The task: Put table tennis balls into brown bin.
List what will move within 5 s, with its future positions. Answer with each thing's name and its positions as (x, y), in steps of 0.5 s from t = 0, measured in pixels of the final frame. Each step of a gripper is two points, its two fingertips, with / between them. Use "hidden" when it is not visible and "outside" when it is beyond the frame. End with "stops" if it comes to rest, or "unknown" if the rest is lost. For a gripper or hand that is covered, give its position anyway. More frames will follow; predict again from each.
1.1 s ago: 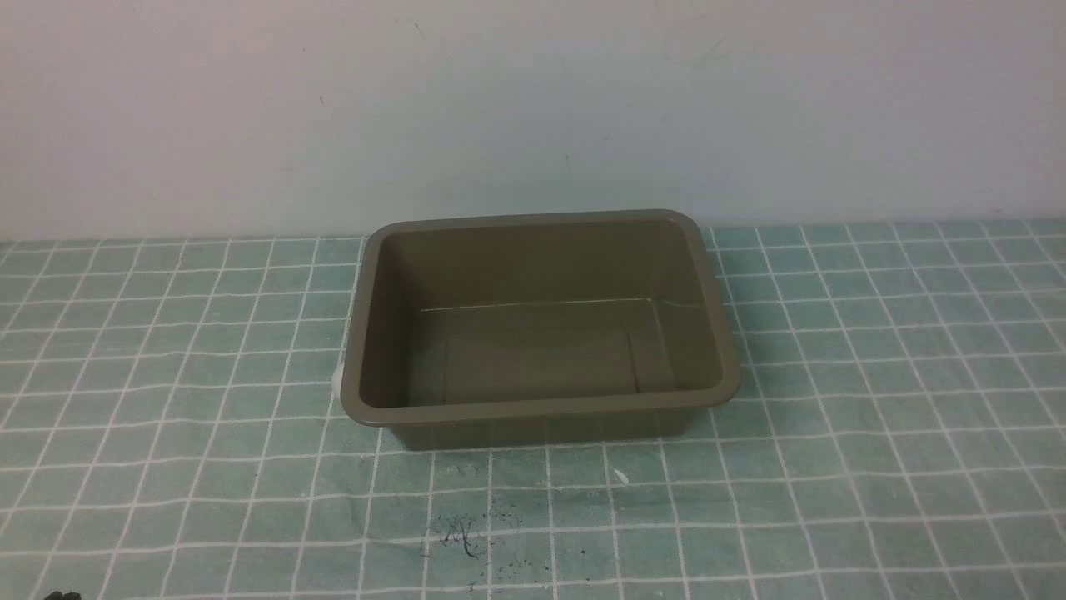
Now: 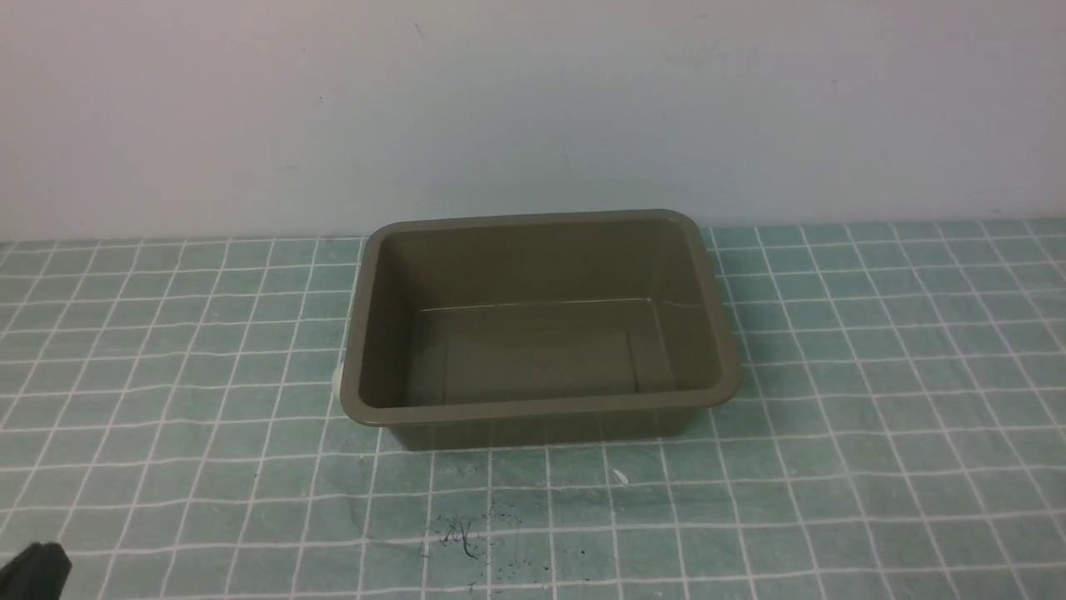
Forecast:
white table tennis ball: (355, 382) (355, 382) (355, 382) (354, 382) (352, 382) hidden (481, 302) (524, 351) (576, 379) (601, 373) (610, 366)
brown plastic bin: (540, 328) (540, 328) (540, 328) (543, 328) (560, 327) stops
robot's left gripper: (52, 570)/(52, 570) outside (223, 425)/(223, 425) (318, 368)/(319, 368) (327, 365)/(377, 362) (337, 379)/(375, 378) (413, 242)/(451, 250) (474, 248)/(532, 255) (273, 198)/(273, 198) outside outside

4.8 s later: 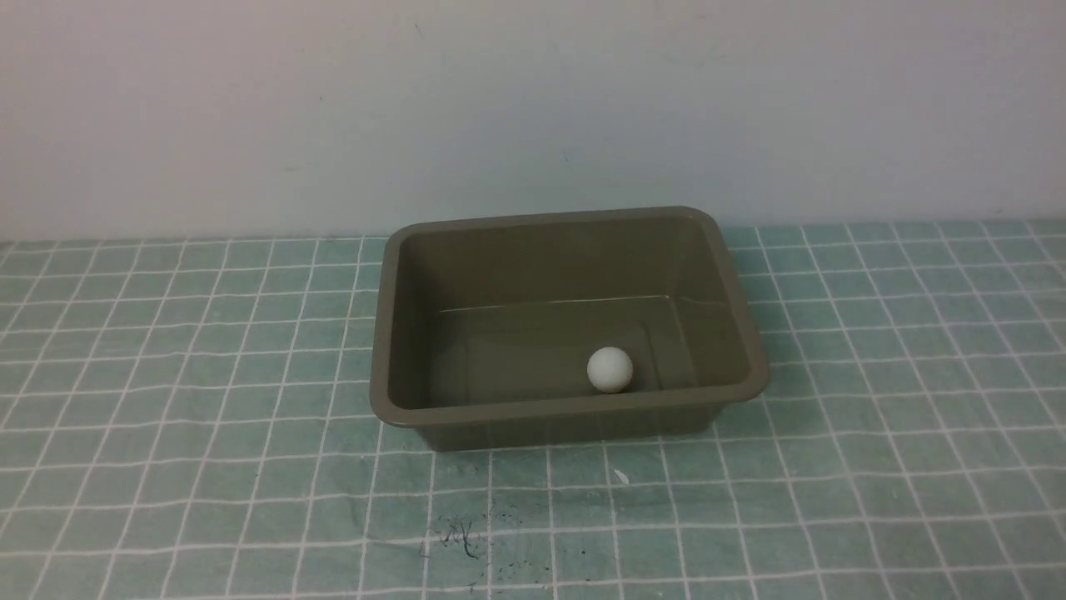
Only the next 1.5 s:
white table tennis ball: (610, 370) (610, 360) (606, 348) (601, 344)

